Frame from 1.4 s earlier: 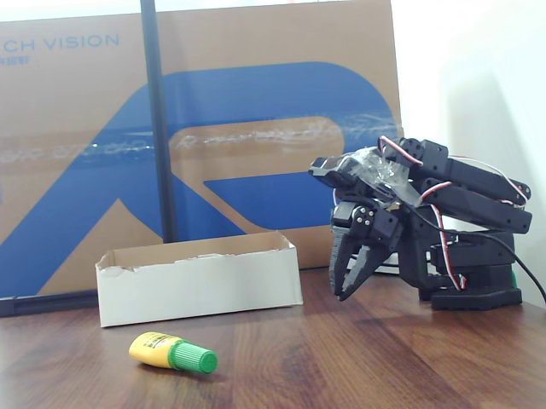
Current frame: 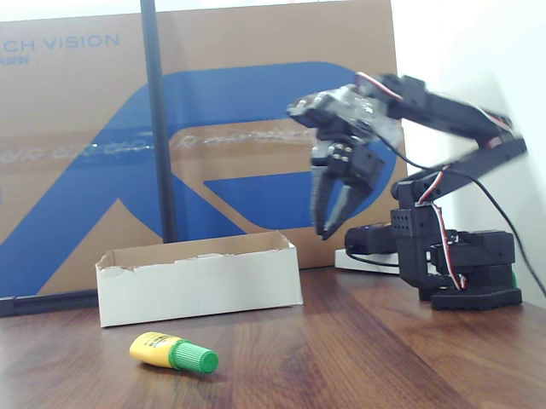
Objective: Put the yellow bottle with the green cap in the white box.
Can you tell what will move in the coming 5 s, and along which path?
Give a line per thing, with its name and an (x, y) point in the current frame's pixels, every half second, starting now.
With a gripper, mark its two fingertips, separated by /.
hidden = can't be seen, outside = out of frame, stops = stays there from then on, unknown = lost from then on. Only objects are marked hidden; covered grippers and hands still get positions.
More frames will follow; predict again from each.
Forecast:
yellow bottle with green cap: (172, 353) (172, 353) (172, 353) (172, 353) (172, 353) (171, 353) (168, 352) (164, 343) (159, 307) (171, 268) (183, 229)
black robot gripper: (319, 234)/(324, 239) (275, 249)/(285, 256) (231, 264)/(246, 272) (193, 283)/(214, 292) (174, 315)/(207, 326) (153, 337)/(199, 348) (142, 350)/(191, 355) (149, 347)/(184, 345) (144, 307)/(180, 308) (159, 264)/(186, 273) (173, 222)/(192, 238)

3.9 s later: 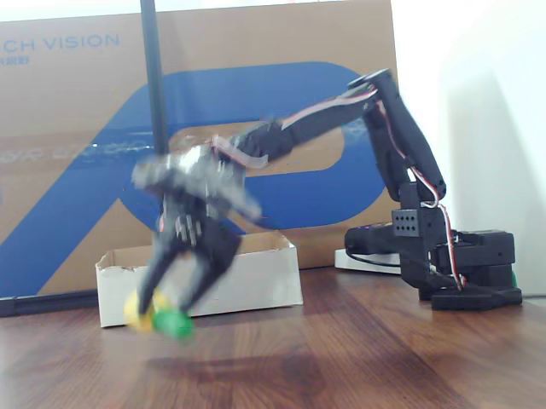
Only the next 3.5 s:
yellow bottle with green cap: (156, 314) (168, 276) (181, 237) (193, 198) hidden hidden hidden hidden
black robot gripper: (141, 315)/(179, 315) (156, 273)/(185, 280) (170, 230)/(191, 245) (185, 187)/(197, 210) (191, 192)/(199, 207) (197, 197)/(201, 205) (221, 197)/(224, 203) (258, 194)/(260, 201)

